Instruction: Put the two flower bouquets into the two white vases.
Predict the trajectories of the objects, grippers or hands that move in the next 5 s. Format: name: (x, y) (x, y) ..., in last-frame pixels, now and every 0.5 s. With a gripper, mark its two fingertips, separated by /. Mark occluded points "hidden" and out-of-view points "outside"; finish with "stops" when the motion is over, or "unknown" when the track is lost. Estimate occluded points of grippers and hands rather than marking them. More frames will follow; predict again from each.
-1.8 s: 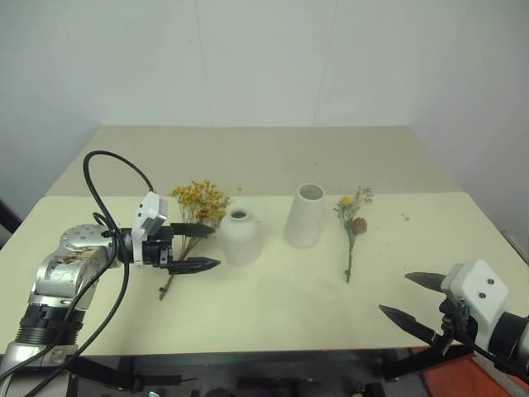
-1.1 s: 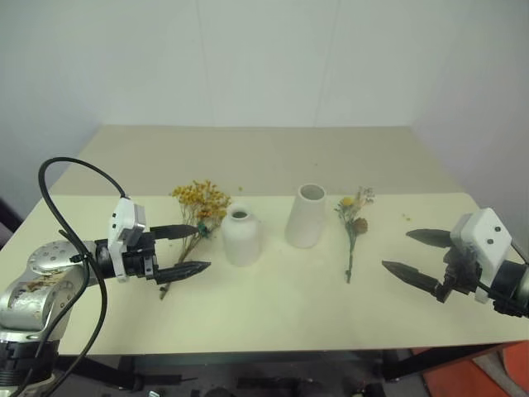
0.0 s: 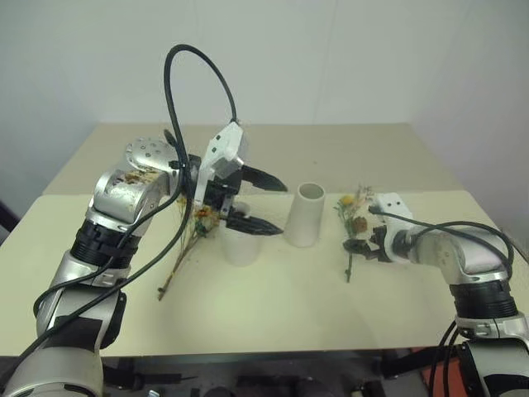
pine cone bouquet: (353, 227) (348, 226) (343, 225) (368, 116) (336, 72) (309, 74) (301, 107) (291, 129) (291, 131) (293, 132) (298, 132)
left gripper: (288, 190)/(283, 232) (293, 197)/(284, 239) (298, 204)/(285, 246) (295, 204)/(283, 245) (282, 197)/(281, 233) (272, 191)/(281, 221) (270, 187)/(281, 216) (260, 183)/(271, 213) (220, 173)/(236, 203) (176, 179)/(198, 204) (151, 211)/(176, 230)
right gripper: (350, 242)/(343, 245) (348, 238)/(343, 241) (346, 234)/(343, 237) (367, 149)/(363, 152) (337, 112)/(332, 113) (312, 115)/(307, 115) (319, 140)/(304, 141) (337, 150)/(305, 157) (336, 163)/(311, 186) (323, 172)/(306, 206) (301, 176)/(289, 213)

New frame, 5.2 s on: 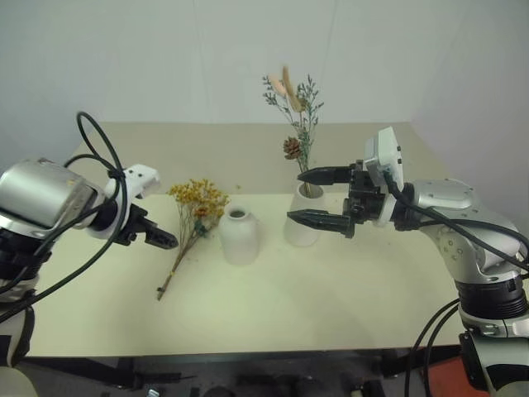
pine cone bouquet: (298, 132) (300, 132) (300, 132) (308, 133) (312, 133) (308, 133) (305, 133) stops
yellow flower bouquet: (193, 228) (193, 228) (199, 228) (197, 155) (212, 67) (225, 74) (237, 80) (228, 74) (227, 87) (231, 105) (237, 139)
left gripper: (157, 225)/(178, 245) (185, 243)/(199, 262) (201, 256)/(204, 261) (197, 197)/(200, 201) (225, 125)/(226, 129) (241, 132)/(242, 136) (256, 139)/(258, 143) (252, 136)/(253, 139) (248, 149)/(250, 152) (247, 166)/(249, 169) (237, 186)/(245, 197)
right gripper: (297, 177)/(286, 214) (308, 174)/(295, 211) (307, 174)/(295, 213) (306, 180)/(294, 218) (301, 185)/(289, 220) (301, 185)/(288, 220) (302, 185)/(286, 221) (302, 187)/(286, 222) (302, 189)/(286, 224) (302, 191)/(287, 225) (301, 194)/(287, 229)

